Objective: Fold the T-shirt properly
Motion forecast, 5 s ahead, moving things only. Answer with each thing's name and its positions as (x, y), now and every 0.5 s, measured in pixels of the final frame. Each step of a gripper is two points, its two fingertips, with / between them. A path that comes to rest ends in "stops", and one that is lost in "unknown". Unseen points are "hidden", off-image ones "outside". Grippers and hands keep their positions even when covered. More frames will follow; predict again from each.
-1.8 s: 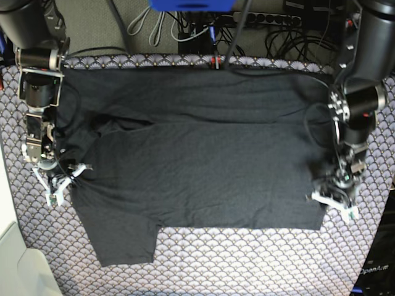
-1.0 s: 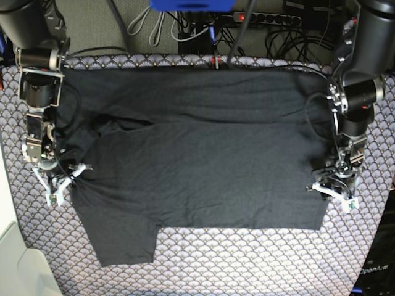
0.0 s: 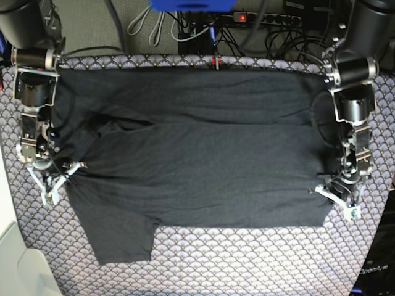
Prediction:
dark grey T-shirt: (191, 153) (191, 148) (191, 144) (191, 140) (191, 137) (191, 134) (191, 132) (191, 133) (191, 133) (191, 132) (191, 127)
robot's left gripper: (335, 201)/(334, 201) (343, 193)/(342, 193) (345, 192)/(344, 193) (349, 191)/(348, 191) (353, 187)/(352, 187) (352, 184)/(351, 184) (363, 177)/(362, 177) (350, 187)/(349, 188) (355, 199)/(354, 200) (353, 189)/(353, 189) (361, 164)/(361, 164)
robot's right gripper: (69, 181)/(67, 181) (59, 178)/(58, 178) (50, 176)/(49, 176) (47, 178)/(46, 178) (48, 173)/(47, 173) (60, 153)/(59, 153) (61, 166)/(59, 167) (70, 174)/(69, 174) (58, 176)/(57, 176) (47, 168)/(46, 168) (55, 138)/(54, 138)

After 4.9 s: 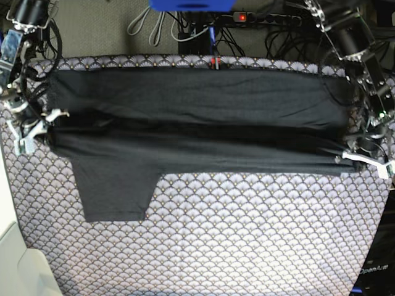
dark grey T-shirt: (191, 128) (191, 124) (190, 121) (189, 119) (189, 117) (188, 114) (187, 110) stops
robot's left gripper: (362, 168)/(361, 169) (360, 148)/(359, 149) (365, 144)/(364, 144) (364, 132)/(363, 132) (363, 126)/(363, 126) (365, 125)/(364, 126) (364, 123)/(363, 123) (358, 109)/(357, 110) (366, 103)/(355, 108) (366, 102)/(355, 107) (365, 98)/(353, 103)
robot's right gripper: (54, 144)/(53, 144) (55, 130)/(54, 130) (54, 115)/(53, 115) (55, 108)/(54, 108) (55, 102)/(54, 102) (53, 100)/(52, 100) (44, 96)/(43, 96) (47, 87)/(45, 87) (46, 86)/(31, 88) (32, 98)/(18, 99) (53, 160)/(39, 162)

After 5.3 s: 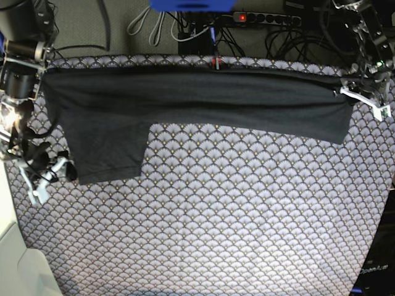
dark grey T-shirt: (187, 107) (187, 107) (187, 107) (189, 106) (193, 104) (197, 102) (199, 101) stops
robot's right gripper: (74, 175)/(58, 177) (91, 176)/(76, 178) (94, 177)/(80, 178) (93, 175)/(92, 175) (76, 161)/(74, 162) (75, 135)/(74, 136) (56, 122)/(54, 122) (59, 105)/(57, 106) (64, 94)/(62, 95) (61, 91)/(59, 91) (66, 88)/(64, 88)

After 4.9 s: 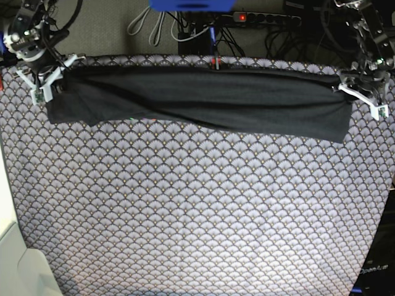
dark grey T-shirt: (201, 99) (201, 99) (201, 99) (202, 99) (202, 99) (202, 99) (202, 99) (202, 99) (202, 99) (198, 98) (182, 99)
robot's left gripper: (362, 98)/(350, 102) (362, 98)/(350, 102) (362, 98)/(350, 102) (362, 98)/(349, 102) (369, 117)/(356, 120) (358, 119)/(346, 123) (348, 118)/(337, 122) (348, 109)/(336, 114) (343, 111)/(341, 112) (334, 102)/(332, 103) (296, 128)/(294, 128)
robot's right gripper: (65, 88)/(63, 88) (64, 87)/(48, 90) (48, 91)/(32, 93) (79, 99)/(67, 102) (77, 98)/(71, 99) stops

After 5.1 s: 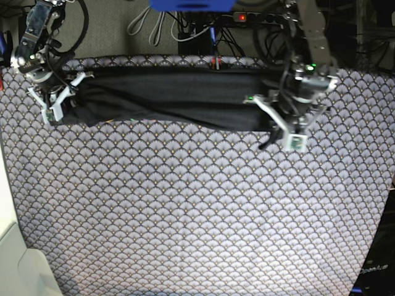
dark grey T-shirt: (179, 99) (166, 98) (160, 98) stops
robot's left gripper: (276, 127)/(274, 127) (210, 127)/(207, 126) (191, 122)/(189, 121) (190, 125)/(187, 124) (180, 129)/(177, 127) (181, 126)/(178, 124) (176, 126)/(161, 117) (262, 125)/(262, 125) (259, 115)/(259, 115) stops
robot's right gripper: (80, 100)/(73, 101) (80, 100)/(73, 101) (79, 100)/(72, 102) (79, 100)/(72, 102) (79, 100)/(72, 102) (79, 100)/(72, 102) (79, 100)/(73, 101) (69, 104)/(63, 106) (71, 106)/(52, 111) (63, 101)/(44, 104) (67, 100)/(49, 101)

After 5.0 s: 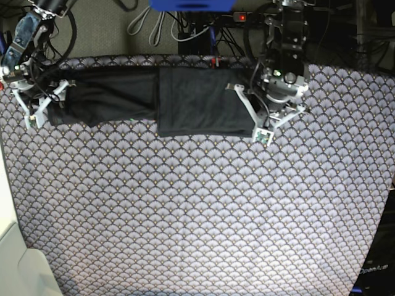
dark grey T-shirt: (159, 99) (159, 99) (161, 99) (177, 100) (195, 102) (199, 103) (202, 102) stops
robot's left gripper: (260, 115)/(260, 115) (268, 122)/(268, 122) (314, 114)/(314, 114) (334, 106)/(334, 106) (355, 102)/(355, 102) (355, 96)/(355, 96) (354, 97)/(354, 97) (355, 96)/(354, 97) stops
robot's right gripper: (67, 100)/(49, 102) (63, 101)/(61, 101) (65, 106)/(62, 107) (111, 104)/(109, 105) (182, 113)/(179, 115) (197, 123)/(195, 125) (217, 111)/(216, 114) (225, 111)/(221, 116) (252, 105)/(244, 120) (203, 114)/(198, 120) (210, 100)/(208, 103)

